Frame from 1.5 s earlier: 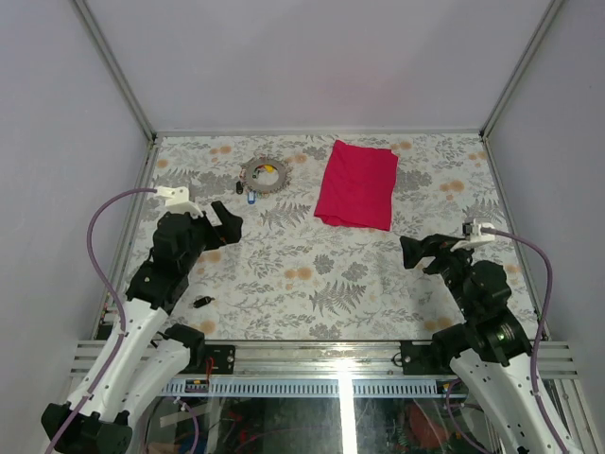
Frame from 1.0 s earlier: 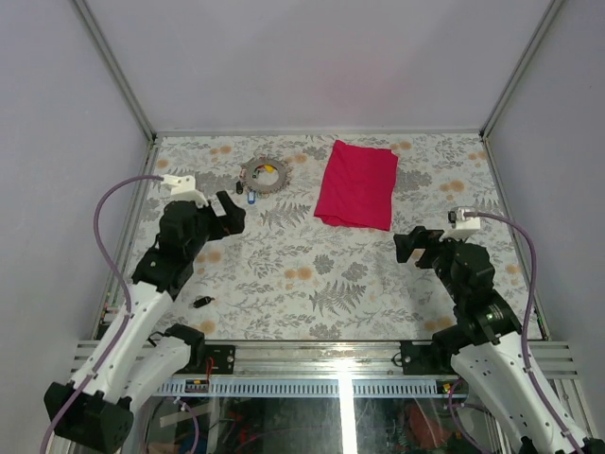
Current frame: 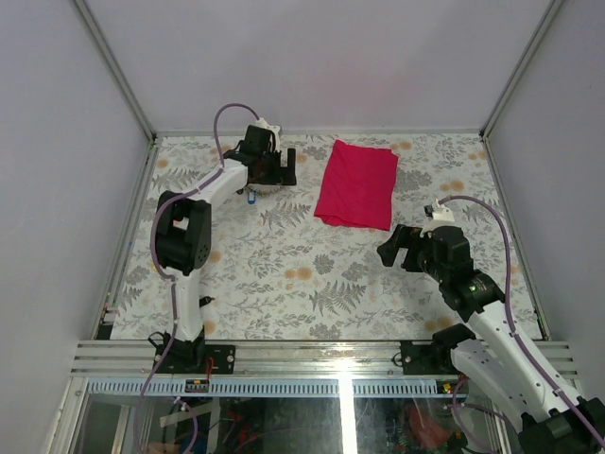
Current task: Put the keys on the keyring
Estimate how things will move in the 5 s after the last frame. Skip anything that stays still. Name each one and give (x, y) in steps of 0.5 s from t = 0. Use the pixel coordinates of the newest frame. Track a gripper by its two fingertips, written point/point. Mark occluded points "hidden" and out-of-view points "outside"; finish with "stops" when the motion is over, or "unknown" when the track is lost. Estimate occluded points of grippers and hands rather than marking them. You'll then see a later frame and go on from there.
metal keyring disc with tagged keys: (265, 176) (264, 180) (264, 183) (262, 196) (282, 226) (302, 256) (311, 270) (311, 270) (311, 270) (310, 270) (307, 271)
robot's left gripper: (264, 180)/(291, 180) (263, 176)/(290, 176) (262, 180)/(288, 178) (260, 207)/(287, 203) (292, 249)/(320, 252) (321, 271)/(350, 280) (284, 243)/(315, 249) (237, 239)/(271, 238) (231, 241)/(265, 239) stops
robot's right gripper: (379, 250)/(407, 252) (379, 249)/(408, 250) (381, 252)/(410, 253) (381, 251)/(410, 252) (385, 251)/(414, 251) (400, 247)/(430, 250) (375, 253)/(402, 248) (314, 278)/(334, 267) (289, 285)/(304, 276) (285, 285)/(299, 276) (283, 279)/(292, 278)

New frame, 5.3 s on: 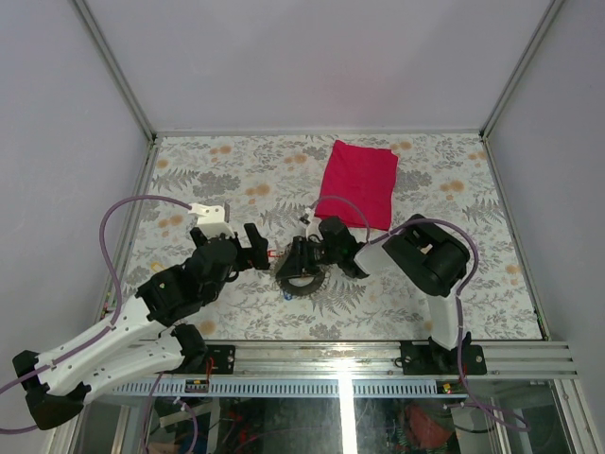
metal keyring disc with tagged keys: (300, 272) (303, 269) (317, 245) (342, 214) (359, 196) (366, 185) (368, 182) stops
robot's left gripper: (231, 243)/(266, 241) (230, 244)/(265, 241) (234, 240)/(268, 241) (255, 219)/(288, 234) (286, 209)/(309, 232) (318, 219)/(335, 240) (332, 217)/(342, 227) (339, 211)/(345, 218) (335, 206)/(341, 211) (336, 201)/(342, 206) (335, 198)/(341, 203)
robot's right gripper: (279, 276)/(285, 277) (285, 273)/(286, 273) (299, 248)/(299, 248) (322, 212)/(322, 212) (346, 184)/(346, 184) (349, 171)/(349, 171) (353, 166)/(353, 166) stops

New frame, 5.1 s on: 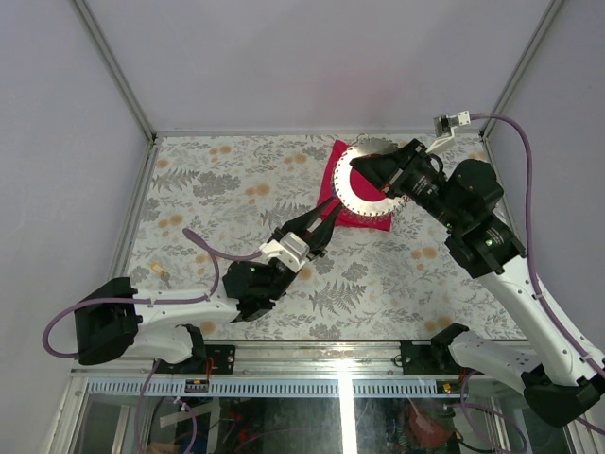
metal keyring disc with tagged keys: (370, 178) (370, 182) (371, 182) (373, 182) (374, 182) (374, 182) (373, 183) (373, 183) (373, 183) (373, 183) (350, 198)
robot's left gripper: (333, 197)/(340, 202) (325, 196)/(332, 201) (323, 201)/(334, 211) (323, 196)/(334, 205) (327, 194)/(337, 202) (330, 192)/(338, 199) (332, 191)/(339, 197) (334, 191)/(339, 195) (335, 191)/(338, 193) (334, 191)/(334, 191) (325, 197)/(326, 197)
robot's right gripper: (353, 161)/(353, 161) (355, 163)/(355, 163) (362, 161)/(362, 161) (365, 160)/(365, 160) (364, 161)/(364, 161) (364, 162)/(364, 162) (362, 163)/(362, 163) (362, 163)/(362, 163) (362, 164)/(362, 164) (362, 165)/(362, 165) (361, 172)/(361, 172)

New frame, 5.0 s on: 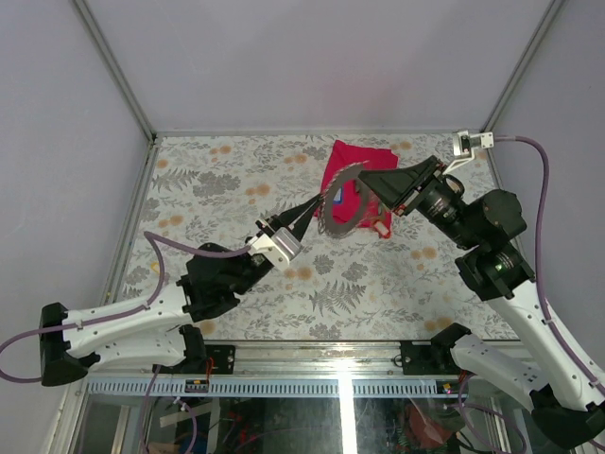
metal keyring disc with tagged keys: (348, 200) (343, 228) (338, 253) (332, 270) (330, 281) (334, 282) (335, 280) (338, 278) (345, 277) (352, 276) (355, 284)
robot's left gripper: (325, 198)/(325, 199) (334, 210)/(335, 211) (336, 234)/(336, 235) (341, 253)/(341, 254) (343, 259)/(343, 260) (341, 259)/(342, 260) (342, 256)/(342, 257) (342, 253)/(342, 254) (342, 251)/(343, 252) (332, 245)/(335, 253) (343, 252)/(346, 262)
robot's right gripper: (361, 172)/(362, 171) (362, 183)/(363, 181) (355, 226)/(362, 213) (356, 251)/(359, 231) (351, 258)/(351, 245) (345, 256)/(345, 245) (344, 256)/(344, 248) (343, 253)/(343, 249) (345, 249)/(345, 249) (359, 248)/(359, 248) (362, 257)/(362, 257)

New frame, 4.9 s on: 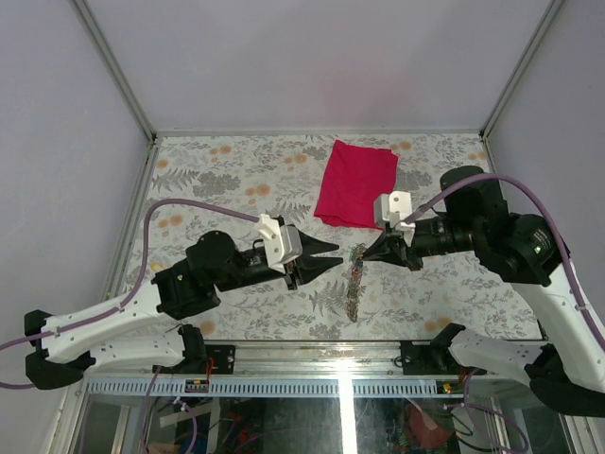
metal keyring disc with tagged keys: (354, 283) (356, 286) (356, 286) (361, 286) (351, 286) (349, 287) (350, 288) (346, 289) (330, 287) (325, 285) (325, 285)
robot's left gripper: (343, 251)/(345, 261) (348, 258)/(350, 268) (353, 260)/(355, 268) (355, 263)/(355, 264) (351, 256)/(354, 267) (351, 257)/(354, 271) (356, 264)/(356, 266) (351, 265)/(351, 266) (330, 262)/(330, 263) stops
robot's right gripper: (363, 256)/(363, 256) (357, 258)/(357, 258) (355, 261)/(355, 261) (354, 261)/(354, 261) (355, 261)/(355, 261) (354, 261)/(354, 261) (354, 262)/(354, 262) (353, 264)/(353, 256) (342, 261)/(344, 247) (334, 257)/(334, 246) (330, 259)/(330, 251)

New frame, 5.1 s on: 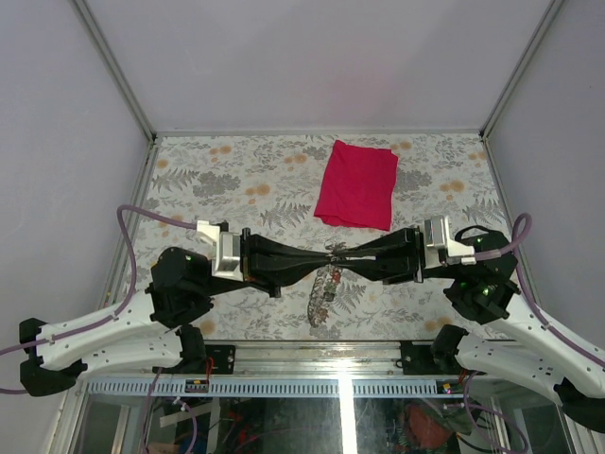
metal keyring disc with tagged keys: (325, 286) (335, 284) (345, 286) (350, 290) (348, 292) (355, 294) (349, 296) (349, 296) (343, 293) (338, 292) (336, 292)
robot's left gripper: (333, 259)/(333, 260) (329, 254)/(330, 263) (335, 255)/(337, 265) (346, 268)/(347, 273) (348, 272)/(348, 274) (347, 266)/(348, 274) (352, 270)/(353, 278) (353, 272)/(353, 273) (343, 270)/(343, 271) (338, 266)/(338, 267) (337, 266)/(337, 267)
robot's right gripper: (330, 258)/(330, 253) (332, 252)/(332, 252) (346, 259)/(346, 259) (353, 263)/(353, 263) (353, 264)/(353, 264) (352, 266)/(352, 266) (350, 268)/(350, 268) (350, 268)/(350, 268) (350, 269)/(350, 259) (339, 261)/(340, 249) (333, 268)/(332, 257)

